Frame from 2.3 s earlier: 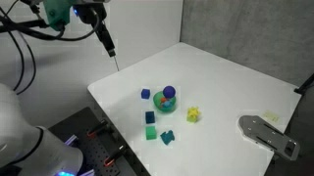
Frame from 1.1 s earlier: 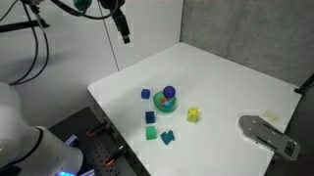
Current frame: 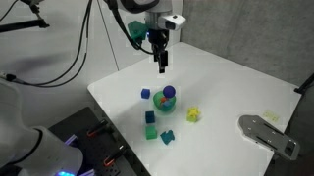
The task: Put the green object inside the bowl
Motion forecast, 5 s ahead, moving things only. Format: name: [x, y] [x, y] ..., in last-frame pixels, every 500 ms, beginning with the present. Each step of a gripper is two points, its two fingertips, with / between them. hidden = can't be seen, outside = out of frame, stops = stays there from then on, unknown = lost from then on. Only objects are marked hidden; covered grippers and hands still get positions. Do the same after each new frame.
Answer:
teal toy animal: [167, 137] [167, 137] [167, 137] [167, 137] [167, 137] [167, 137] [167, 137] [167, 137] [167, 137] [169, 131] [169, 118]
gripper: [161, 73]/[156, 63] [163, 75]/[158, 65] [174, 88]/[168, 75] [177, 106]/[170, 92] [177, 122]/[170, 108] [173, 134]/[166, 121] [172, 141]/[165, 127] [169, 143]/[163, 130] [170, 142]/[165, 132] [170, 137]/[167, 131] [172, 119]/[170, 115]

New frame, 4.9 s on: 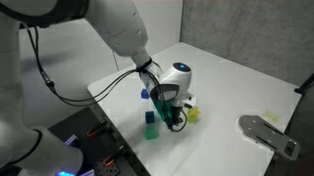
teal toy animal: [171, 124] [165, 103] [158, 96] [152, 92] [156, 93] [158, 96] [159, 98] stops
gripper: [172, 125]/[170, 121] [167, 106]/[165, 102] [157, 97]/[155, 94] [152, 93]/[152, 90] [156, 95]/[156, 92] [158, 98]/[159, 96] [159, 100]/[160, 97] [159, 101]/[160, 94] [161, 96]/[162, 86] [166, 87]/[162, 77] [163, 77]/[157, 66]

